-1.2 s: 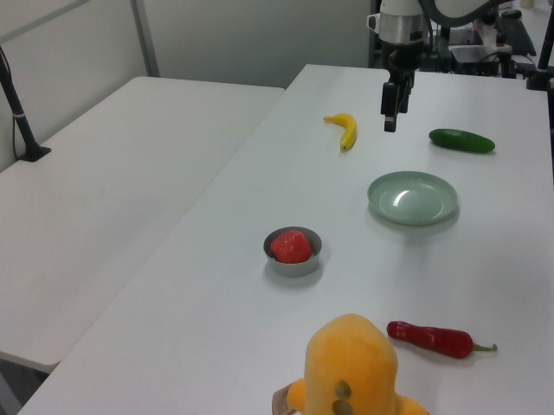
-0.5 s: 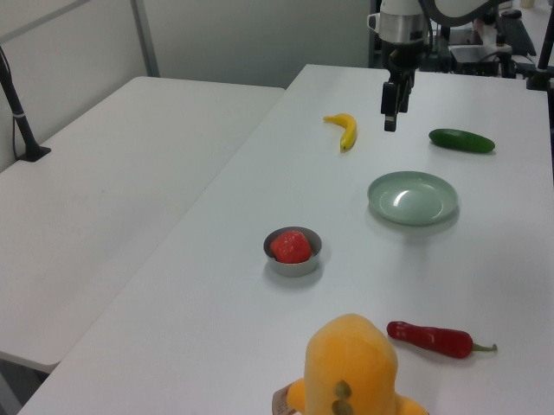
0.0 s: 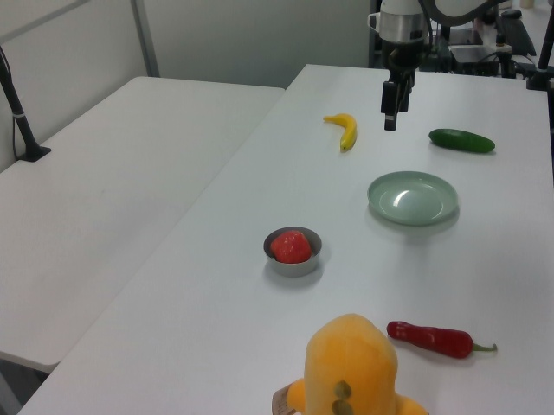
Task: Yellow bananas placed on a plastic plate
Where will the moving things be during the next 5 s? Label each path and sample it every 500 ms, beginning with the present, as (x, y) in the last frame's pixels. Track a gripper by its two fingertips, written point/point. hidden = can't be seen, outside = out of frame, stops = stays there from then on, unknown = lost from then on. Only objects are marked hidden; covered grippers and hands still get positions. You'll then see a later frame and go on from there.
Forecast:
yellow banana: (347, 128) (347, 128) (347, 128) (347, 128) (347, 128) (347, 128) (347, 128) (346, 128) (344, 120) (346, 110) (357, 113)
gripper: (402, 113)/(391, 131) (402, 112)/(391, 129) (405, 99)/(383, 113) (395, 91)/(365, 98) (393, 101)/(361, 106) (378, 114)/(346, 115) (370, 120)/(339, 120) (366, 135)/(341, 135) (353, 131)/(344, 131) (350, 113)/(341, 113) (371, 118)/(363, 120)

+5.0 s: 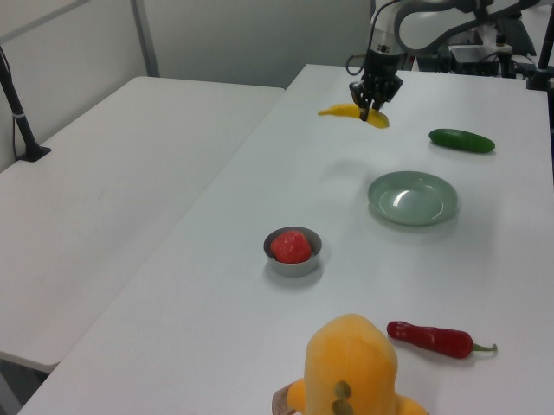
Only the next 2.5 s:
yellow banana: (357, 113) (384, 146) (403, 174) (410, 191) stops
gripper: (371, 118)/(363, 120) (401, 150)/(394, 155) (413, 169)/(406, 177) (415, 156)/(399, 176) (410, 122)/(392, 140) (409, 101)/(391, 118)

